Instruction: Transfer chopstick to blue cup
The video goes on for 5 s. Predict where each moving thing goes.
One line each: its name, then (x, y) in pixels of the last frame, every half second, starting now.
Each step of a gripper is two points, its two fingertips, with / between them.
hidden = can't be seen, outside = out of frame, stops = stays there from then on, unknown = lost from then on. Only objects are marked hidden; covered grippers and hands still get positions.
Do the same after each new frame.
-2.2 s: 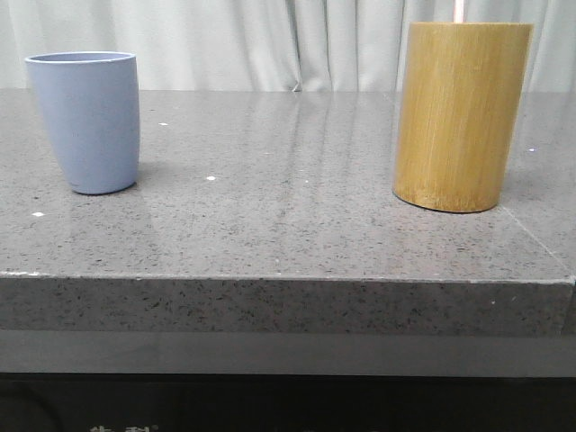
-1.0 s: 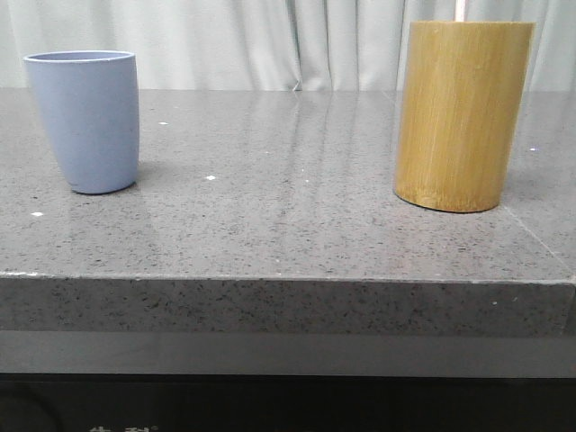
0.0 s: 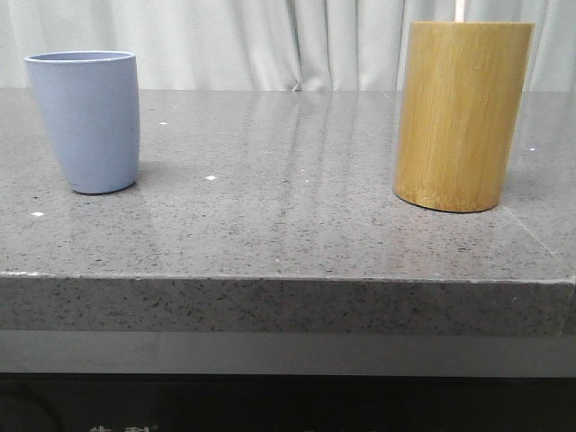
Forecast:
blue cup: (87, 121) (87, 121) (87, 121) (87, 121) (87, 121) (87, 121) (91, 118) (183, 77) (245, 66) (265, 99) (278, 118)
black gripper: outside outside outside outside (5, 52)/(69, 55) (42, 125)/(65, 121) (46, 109)/(57, 106) (137, 69)/(148, 66) (200, 58)/(210, 54) (219, 90)/(230, 87) (233, 97)/(252, 94)

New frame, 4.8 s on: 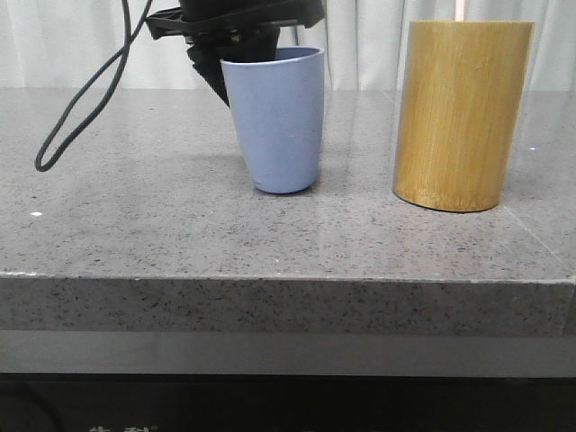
black gripper: (231, 109)/(242, 106) (235, 79)/(267, 77) (239, 48)/(292, 48) outside outside outside outside outside outside outside outside

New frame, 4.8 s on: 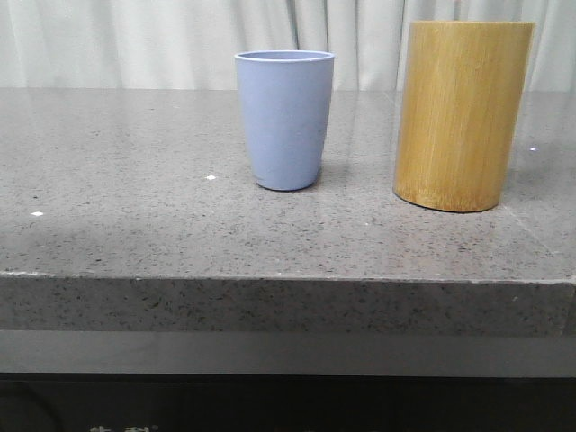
pink chopstick: hidden hidden hidden (268, 33) (247, 39) (235, 42) stops

